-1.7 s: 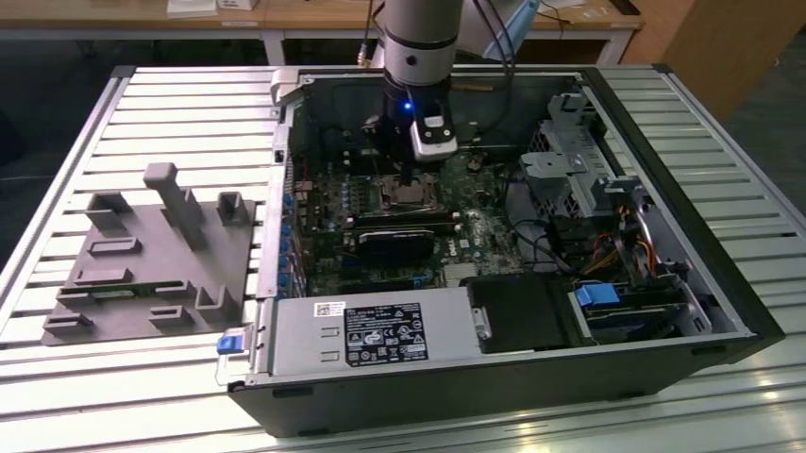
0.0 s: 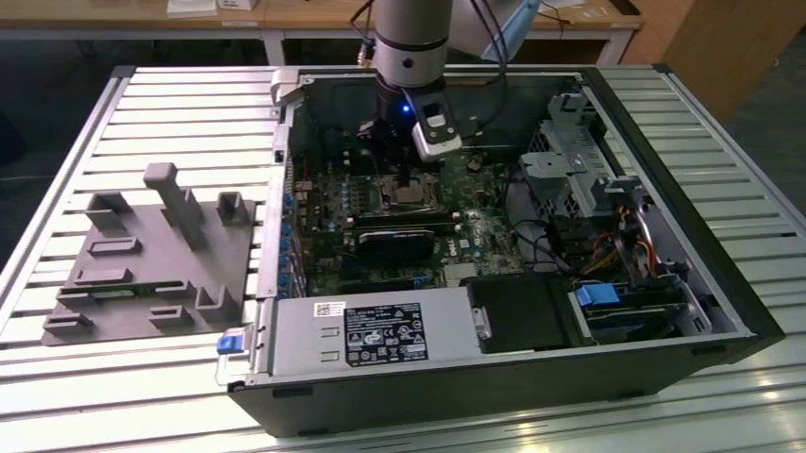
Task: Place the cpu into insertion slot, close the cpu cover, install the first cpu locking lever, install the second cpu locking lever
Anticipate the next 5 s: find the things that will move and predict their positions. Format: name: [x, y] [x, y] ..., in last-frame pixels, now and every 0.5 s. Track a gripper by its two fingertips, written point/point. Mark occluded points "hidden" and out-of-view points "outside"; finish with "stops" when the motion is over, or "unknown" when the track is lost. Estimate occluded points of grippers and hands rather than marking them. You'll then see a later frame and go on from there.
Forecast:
gripper: [405, 188]/[405, 188] [402, 189]/[402, 189] [398, 191]/[398, 191] [395, 192]/[395, 192] [392, 195]/[392, 195] stops

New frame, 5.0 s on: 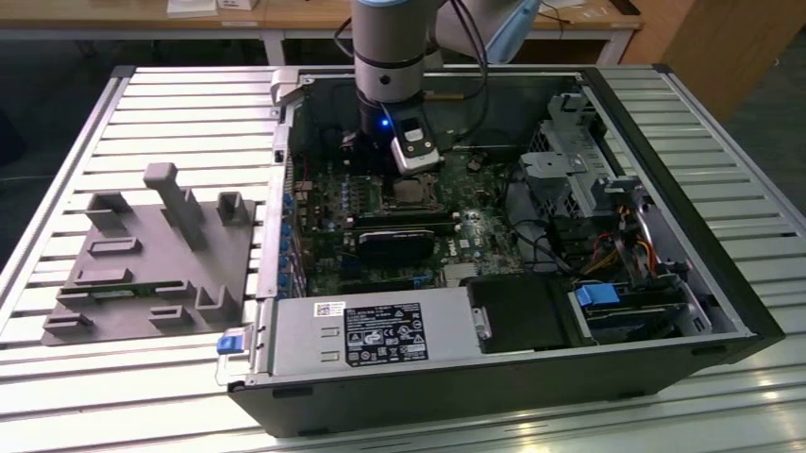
gripper: [390, 197]/[390, 197] [390, 196]/[390, 196] [393, 196]/[393, 196] [402, 195]/[402, 195] [406, 195]/[406, 195] [407, 193]/[406, 193] [407, 189]/[407, 189] [408, 186]/[408, 186] [411, 185]/[411, 185] [412, 180]/[412, 180] [413, 177]/[412, 177]

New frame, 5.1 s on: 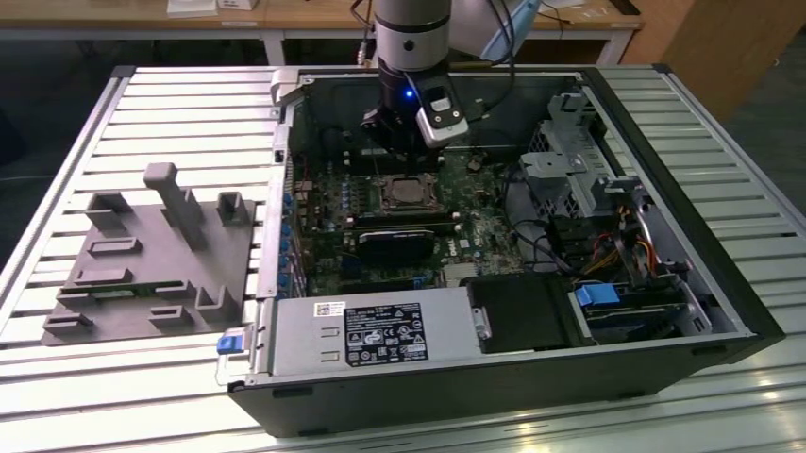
gripper: [413, 177]/[412, 177] [413, 177]/[412, 177] [413, 177]/[412, 177] [409, 177]/[409, 177] [403, 178]/[403, 178] [395, 178]/[395, 178] [386, 179]/[386, 179] [378, 179]/[378, 179] [373, 179]/[373, 179] stops

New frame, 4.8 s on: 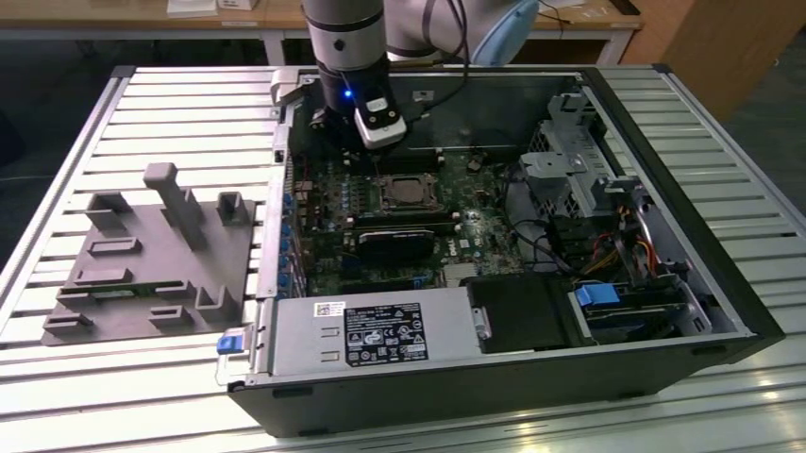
gripper: [371, 178]/[371, 178] [371, 177]/[371, 177] [369, 176]/[369, 176] [368, 175]/[368, 175] [366, 172]/[366, 172] [365, 166]/[365, 166] [364, 163]/[364, 163] [364, 161]/[363, 161] [366, 161]/[366, 161] stops

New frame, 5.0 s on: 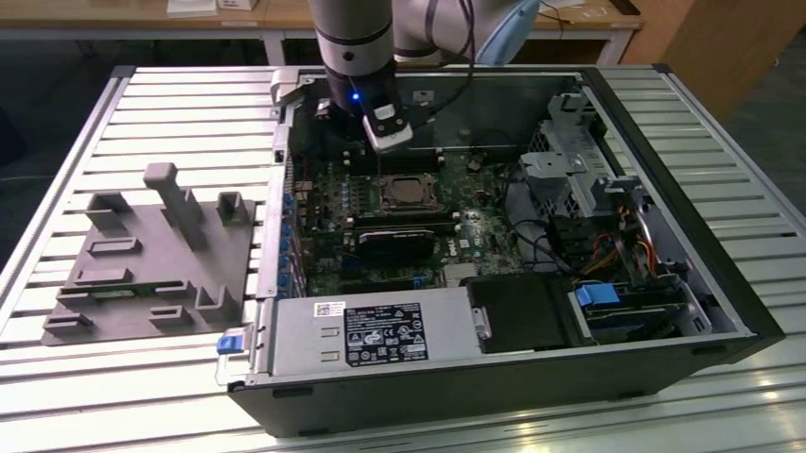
metal CPU locking lever: [379, 161] [394, 165] [401, 166] stops
gripper: [372, 160]/[372, 160] [380, 160]/[380, 160] [389, 159]/[389, 159] [391, 159]/[391, 159] [394, 160]/[394, 160] [399, 161]/[399, 161] [403, 161]/[403, 161] [403, 163]/[403, 163] [405, 164]/[404, 164] stops

